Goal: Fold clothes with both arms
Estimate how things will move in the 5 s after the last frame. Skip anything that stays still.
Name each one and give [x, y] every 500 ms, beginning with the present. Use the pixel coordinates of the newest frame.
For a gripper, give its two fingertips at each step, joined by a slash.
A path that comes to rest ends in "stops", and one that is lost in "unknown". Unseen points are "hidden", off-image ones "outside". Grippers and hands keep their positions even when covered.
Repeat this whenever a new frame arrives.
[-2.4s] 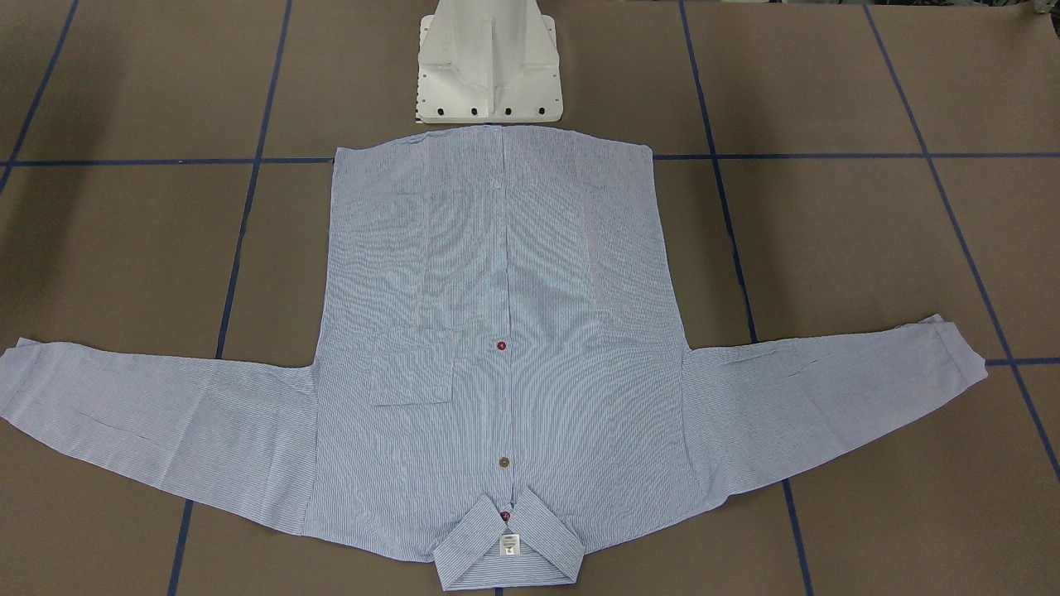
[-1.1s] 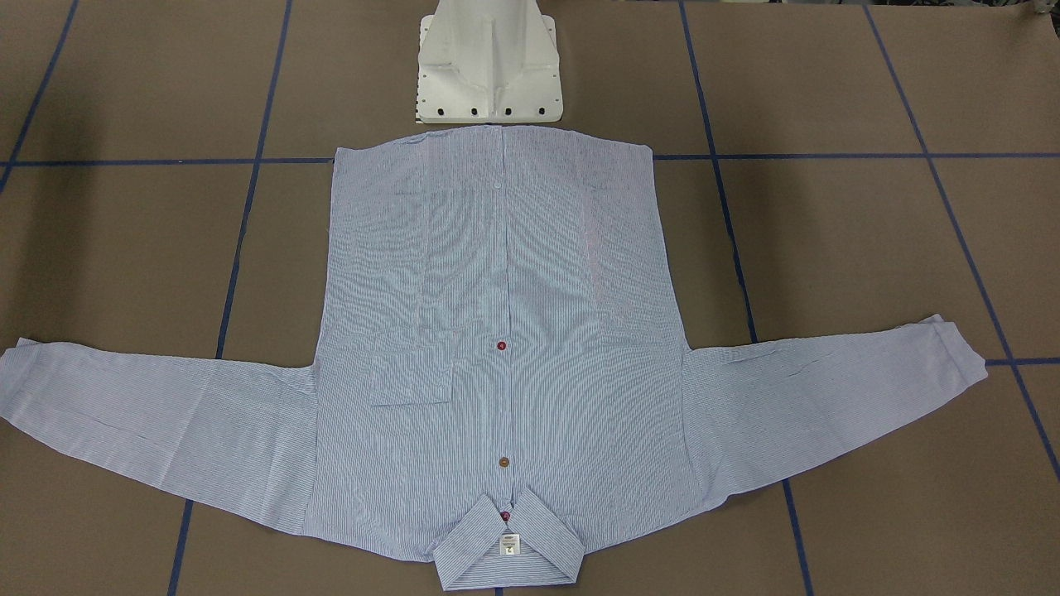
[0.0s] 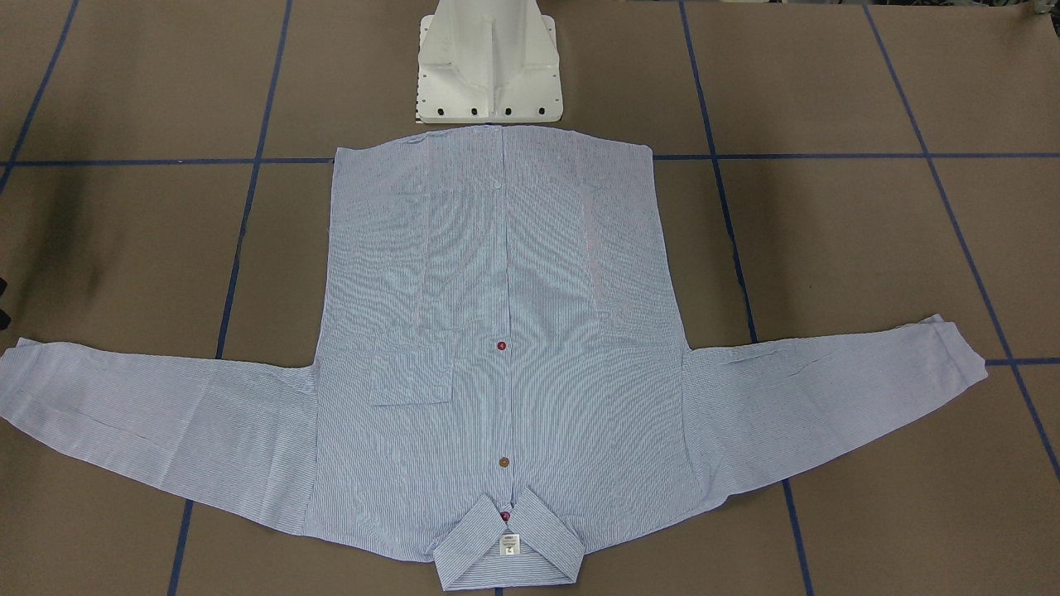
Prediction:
light blue striped shirt: [497, 361] [497, 361] [497, 361] [497, 361] [497, 361] [497, 361] [510, 360] [523, 359] [536, 357] [548, 353] [548, 353]
robot's right gripper: [1, 323]/outside [30, 346]/outside [43, 348]/outside [41, 351]/outside [43, 353]/outside [38, 360]/[34, 361] [67, 363]/[67, 363] [241, 396]/[241, 396] [437, 429]/[436, 429] [549, 444]/[548, 443] [615, 419]/[597, 414]

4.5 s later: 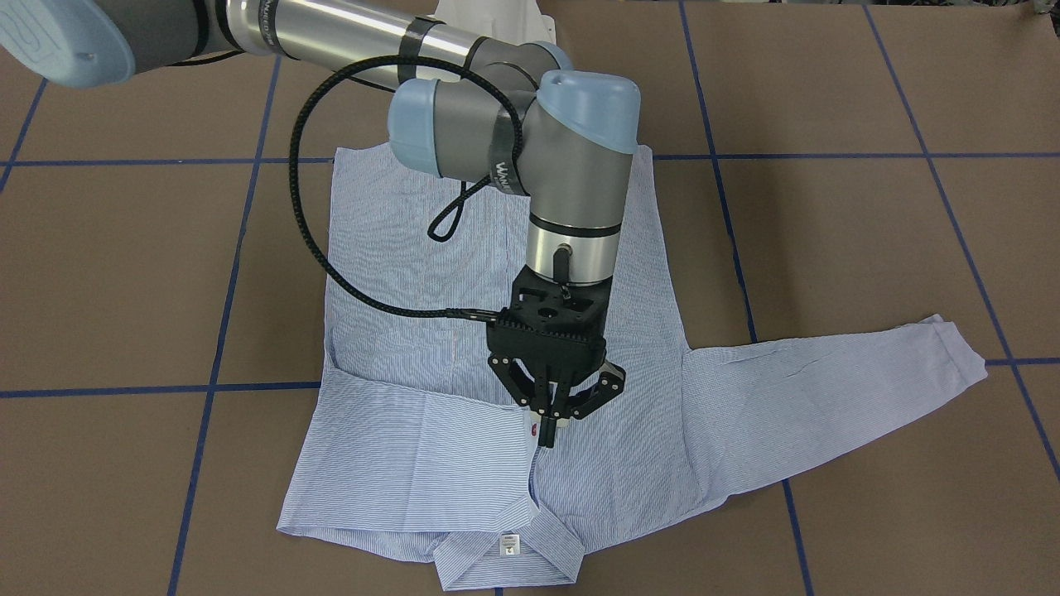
robot's left gripper: outside outside outside outside outside/[1028, 297] [1041, 344]/[973, 326] [1005, 340]/[944, 325] [967, 333]/[913, 318] [966, 324]/[915, 310] [963, 330]/[913, 316] [956, 337]/[912, 325]
robot's right gripper: [545, 445]/[545, 444] [609, 420]/[595, 417] [685, 395]/[619, 380] [635, 389]/[548, 373] [395, 371]/[308, 367] [103, 318]/[14, 324] outside outside stops

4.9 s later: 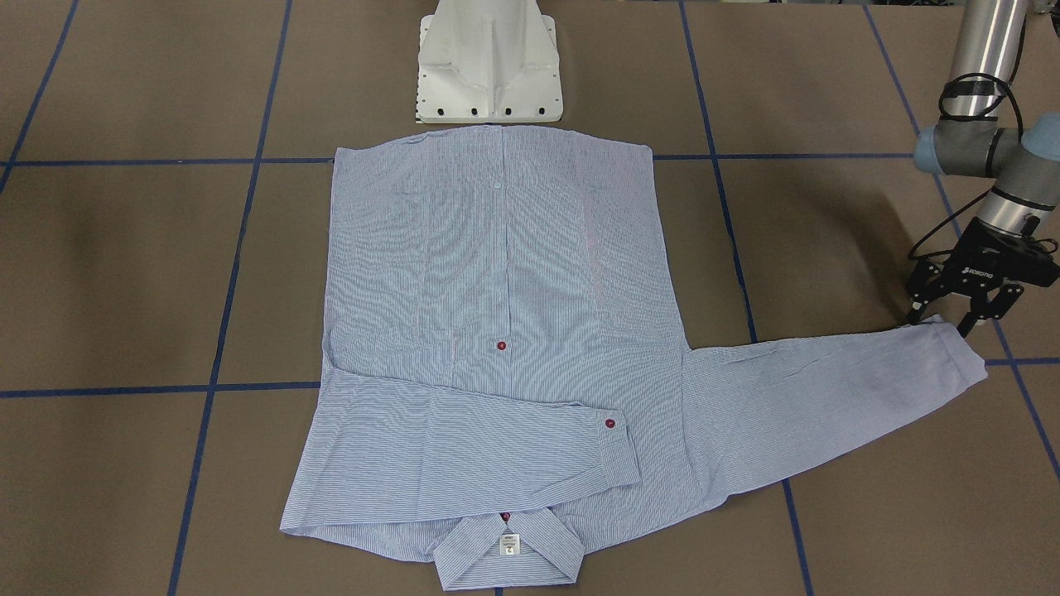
light blue striped shirt: [548, 353] [548, 353] [547, 353] [547, 353] [525, 349] [509, 347] [500, 345] stops
robot's left gripper: [958, 336]/[912, 324] [937, 336]/[920, 331] [929, 327]/[923, 325] [902, 355]/[897, 353] [764, 400]/[757, 398] [544, 387]/[536, 387] [454, 390]/[445, 391] [419, 372]/[361, 373] [434, 366]/[361, 358] [567, 298]/[501, 279] [686, 208]/[622, 187]
robot's right gripper: outside outside outside outside outside outside outside outside outside [166, 235]/[101, 244] [314, 186]/[255, 188]

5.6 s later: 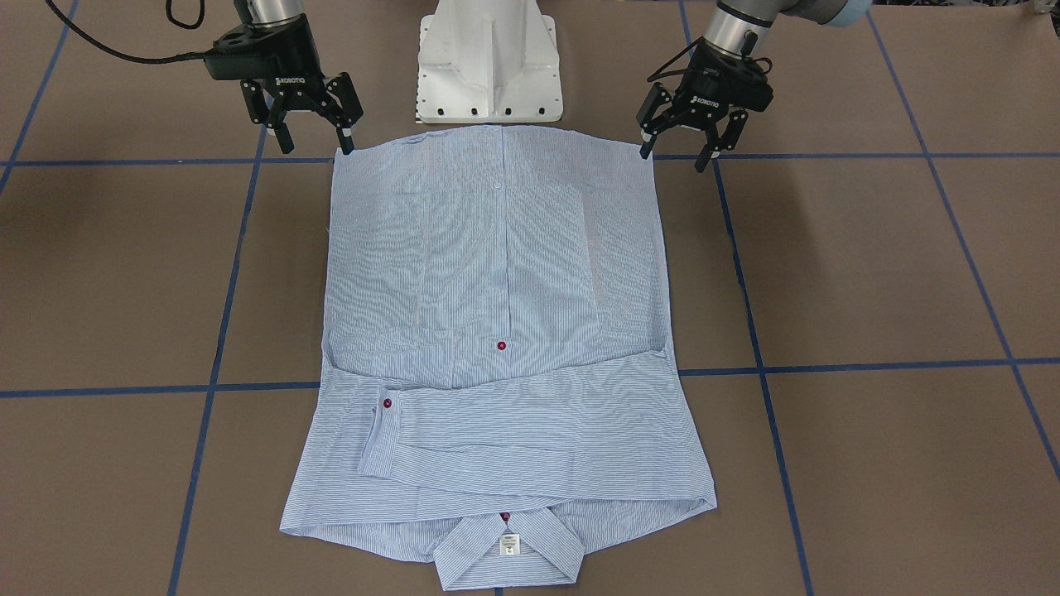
robot's left gripper: [695, 172]/[645, 159] [686, 171]/[640, 163] [663, 167]/[636, 164] [658, 159]/[633, 156] [656, 154]/[632, 152] [654, 155]/[632, 152] [654, 155]/[633, 153] [648, 154]/[632, 152] [642, 154]/[637, 154] [643, 155]/[643, 155] [643, 139]/[642, 139]

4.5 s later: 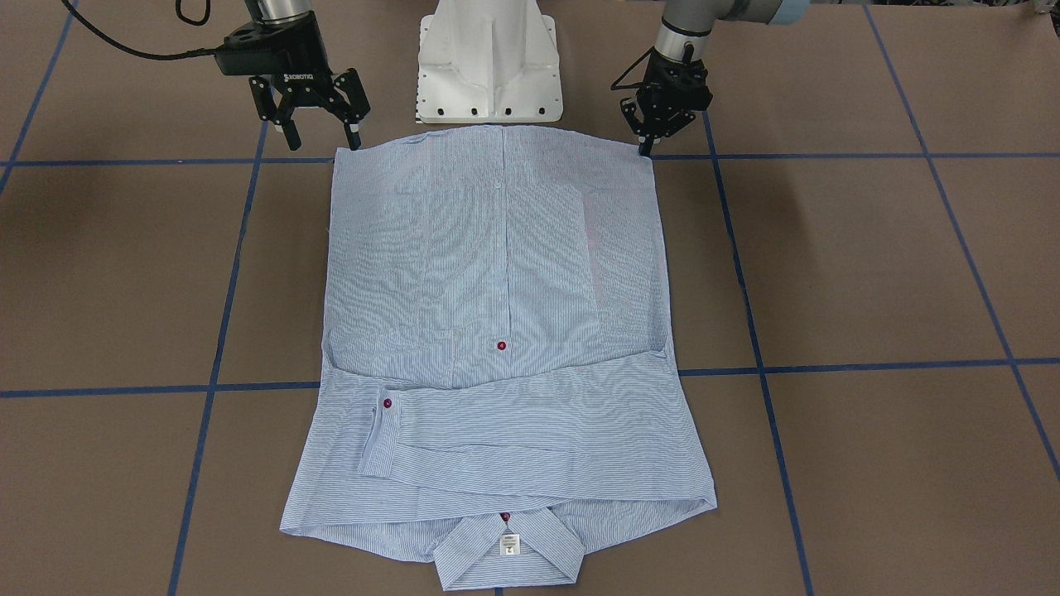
robot's left gripper: [643, 155]/[643, 155] [642, 141]/[642, 141] [637, 123]/[637, 123] [638, 124]/[637, 124] [639, 125]/[638, 125] [638, 126]/[638, 126] [638, 126]/[637, 126] [638, 126]/[637, 126] [638, 127]/[637, 127] [635, 123]/[634, 123] [637, 78]/[636, 77]
robot's right gripper: [356, 150]/[301, 150] [356, 150]/[301, 150] [359, 162]/[307, 162] [348, 171]/[306, 169] [340, 163]/[316, 162] [342, 154]/[321, 153] [342, 151]/[325, 149] [344, 151]/[328, 150] [346, 149]/[338, 149] [345, 141]/[344, 141] [317, 81]/[317, 81]

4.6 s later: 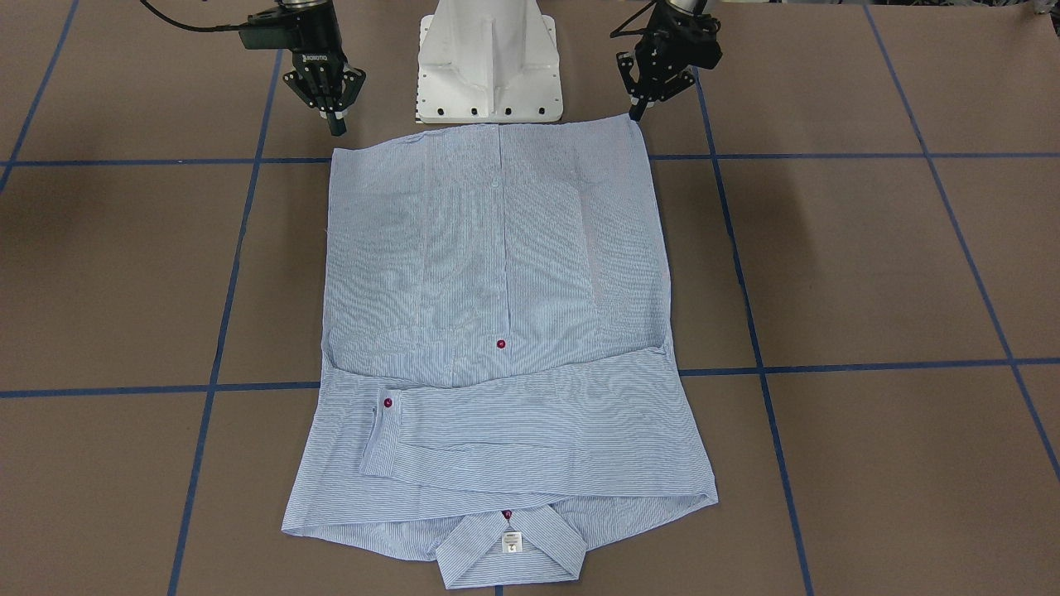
light blue striped shirt: [500, 338] [505, 327] [511, 315] [513, 310] [513, 312] [513, 312] [513, 313] [513, 313] [511, 312] [500, 304] [489, 296]
robot's left gripper: [633, 118]/[633, 118] [640, 58]/[640, 58] [636, 66]/[635, 66] [636, 84]/[635, 84] [639, 95]/[638, 95] [639, 99]/[638, 98] [639, 99]/[639, 99] [639, 99]/[639, 99] [637, 97]/[636, 97] [620, 74]/[619, 74] [637, 89]/[637, 89]
robot's right gripper: [341, 135]/[341, 135] [314, 62]/[314, 62] [342, 74]/[342, 74] [398, 139]/[361, 136] [379, 147]/[335, 143] [367, 142]/[333, 138] [367, 140]/[338, 137] [372, 138]/[355, 137] [365, 132]/[365, 132] [312, 81]/[311, 81] [285, 69]/[285, 69]

